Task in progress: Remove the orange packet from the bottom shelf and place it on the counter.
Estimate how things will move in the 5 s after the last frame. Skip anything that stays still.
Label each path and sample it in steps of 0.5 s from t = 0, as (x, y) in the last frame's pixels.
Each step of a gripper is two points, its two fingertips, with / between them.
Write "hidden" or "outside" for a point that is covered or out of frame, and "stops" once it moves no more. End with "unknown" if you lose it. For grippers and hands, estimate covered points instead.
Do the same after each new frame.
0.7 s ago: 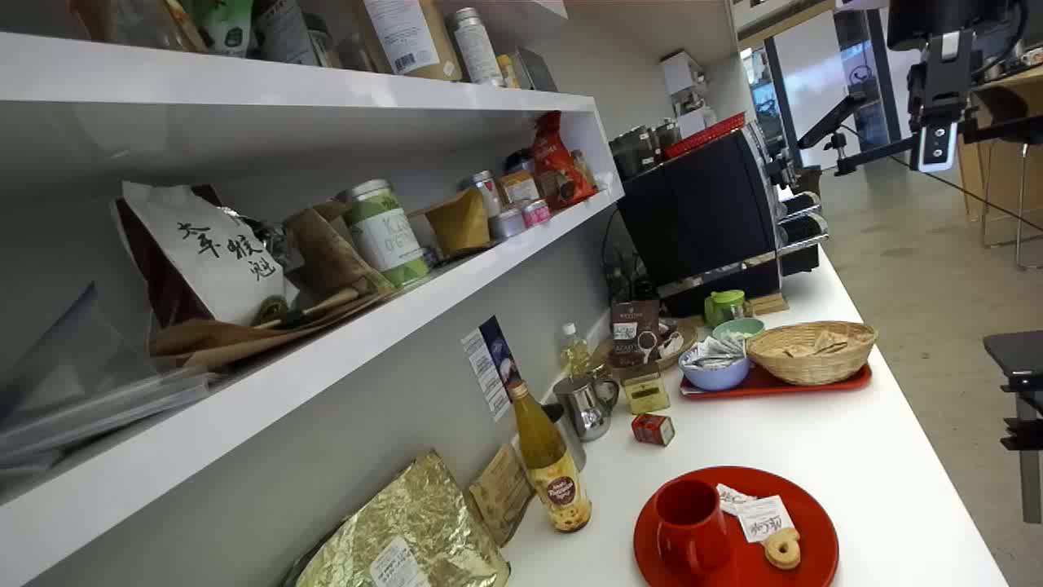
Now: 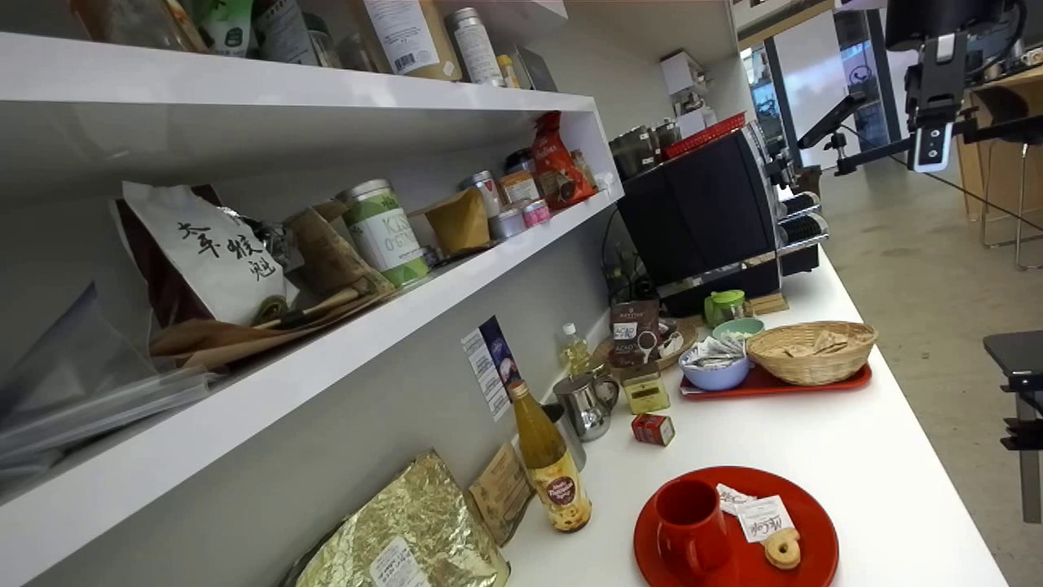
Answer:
gripper: (917, 170)/(923, 173) (845, 142)/(828, 156) (785, 115)/(759, 129) (716, 110)/(693, 125) (661, 122)/(640, 137) (617, 136)/(597, 151) (597, 150)/(576, 166) (579, 163)/(559, 179) (574, 171)/(563, 181) (572, 173)/(572, 173) (576, 157)/(576, 158)

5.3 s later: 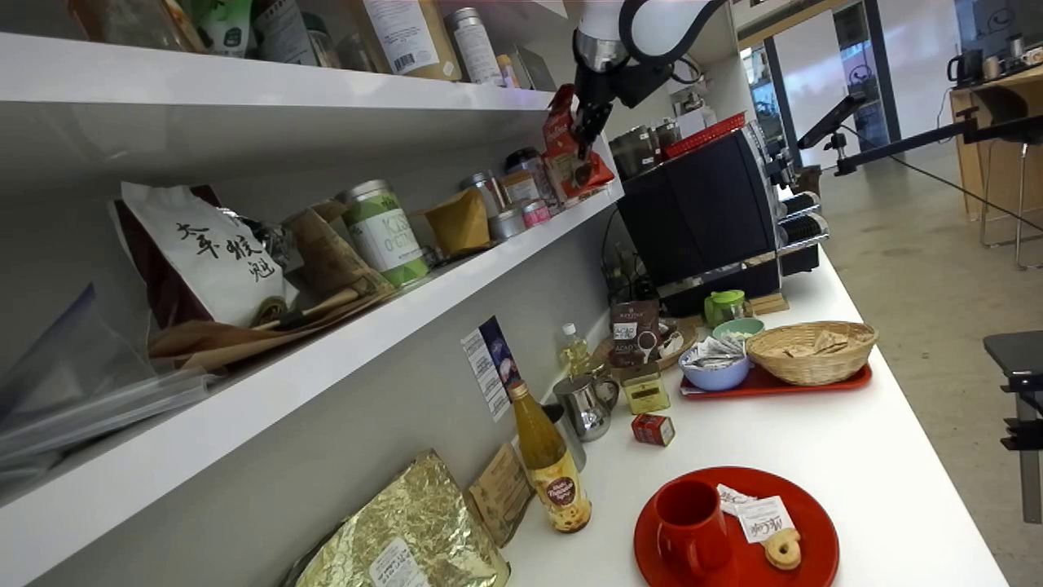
orange Tim Hortons coffee packet: (575, 150) (613, 196) (660, 302) (732, 497) (724, 578) hidden hidden hidden hidden hidden hidden
gripper: (584, 158)/(584, 158) (623, 203)/(623, 204) (683, 311)/(683, 313) (816, 531)/(819, 534) outside outside outside outside outside outside outside

